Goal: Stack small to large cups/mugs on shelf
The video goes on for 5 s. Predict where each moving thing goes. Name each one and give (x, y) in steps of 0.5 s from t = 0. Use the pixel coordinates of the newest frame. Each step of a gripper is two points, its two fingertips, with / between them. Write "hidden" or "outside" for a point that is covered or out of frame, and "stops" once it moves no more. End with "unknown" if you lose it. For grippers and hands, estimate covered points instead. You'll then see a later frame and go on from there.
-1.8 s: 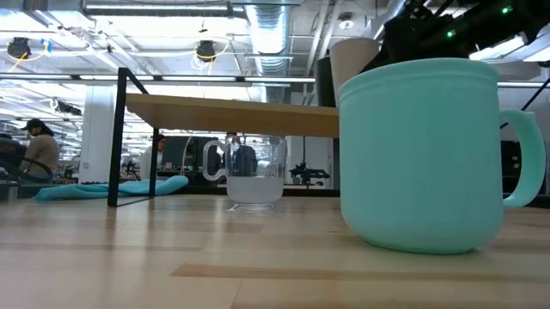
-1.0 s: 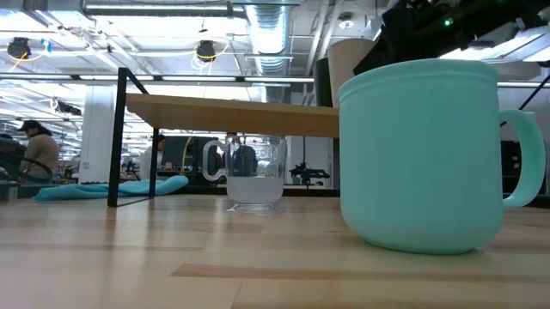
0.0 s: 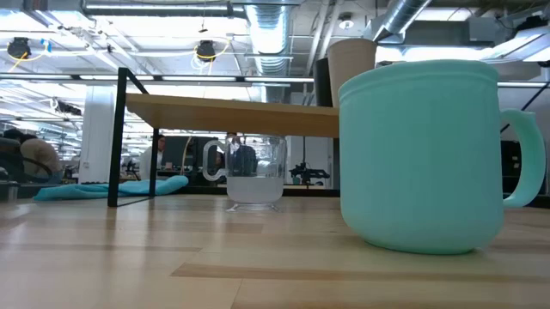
gray and white patterned mug: hidden hidden hidden hidden hidden hidden hidden hidden hidden (346, 6) (326, 2)
right gripper: outside (480, 36)/(547, 41) (444, 102)/(494, 114) (421, 135)/(468, 146) (415, 151)/(448, 158) (419, 158)/(429, 160) (419, 156)/(428, 158) (419, 122)/(428, 124) outside outside outside

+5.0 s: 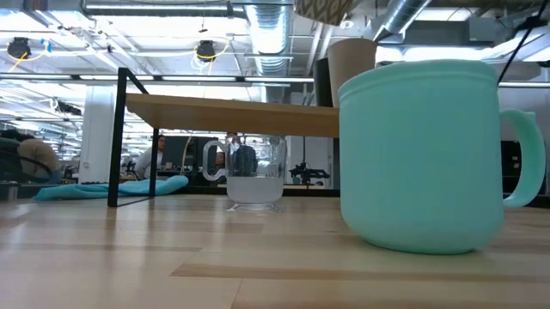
gray and white patterned mug: (326, 2) hidden hidden hidden hidden hidden hidden (318, 1) (310, 24) (297, 26) (298, 28)
right gripper: outside outside outside outside outside outside outside outside (331, 10)/(343, 15) (322, 4)/(333, 8) outside

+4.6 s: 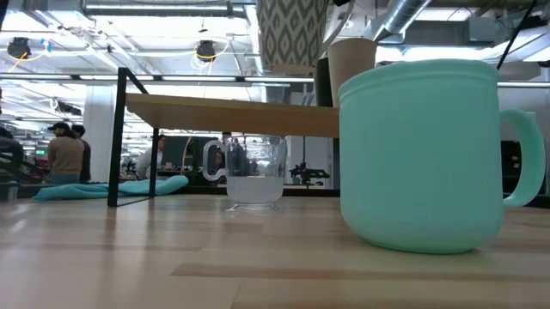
gray and white patterned mug: (295, 25) (298, 28) (302, 32) (305, 35) (292, 35) (274, 41) (268, 61) (269, 70) (270, 78) (270, 79) (269, 85)
left gripper: outside outside outside (264, 28)/(273, 24) (254, 26)/(263, 22) (244, 32)/(252, 29) (244, 55)/(250, 53) (245, 65)/(251, 63) (246, 75)/(252, 73) (246, 76)/(252, 73) (245, 81)/(251, 78)

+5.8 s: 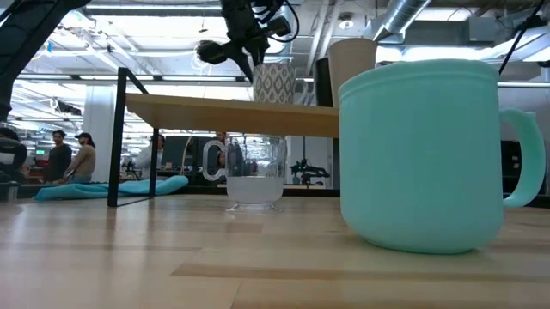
mint green mug: (427, 155) (427, 155) (427, 155) (427, 155) (427, 155) (427, 155) (427, 155) (441, 150) (430, 106) (398, 40) (378, 1)
left gripper: (253, 83)/(260, 80) (253, 82)/(266, 75) (252, 56)/(267, 47) outside outside outside outside outside outside outside outside
right gripper: outside outside outside outside outside (364, 87)/(376, 74) (393, 119)/(405, 102) (424, 134)/(432, 122) outside outside outside

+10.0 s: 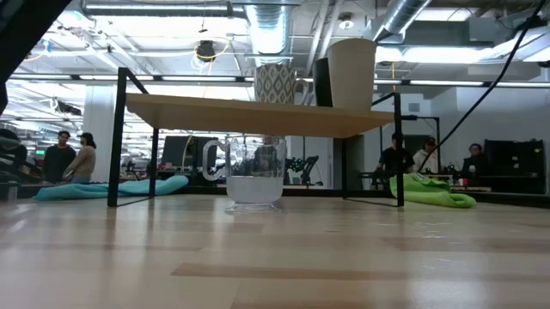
mint green mug: hidden hidden hidden hidden hidden hidden (345, 2) hidden hidden (272, 13) (279, 44)
left gripper: outside outside outside outside outside outside outside outside outside (238, 15)/(246, 10) (251, 43)/(259, 40)

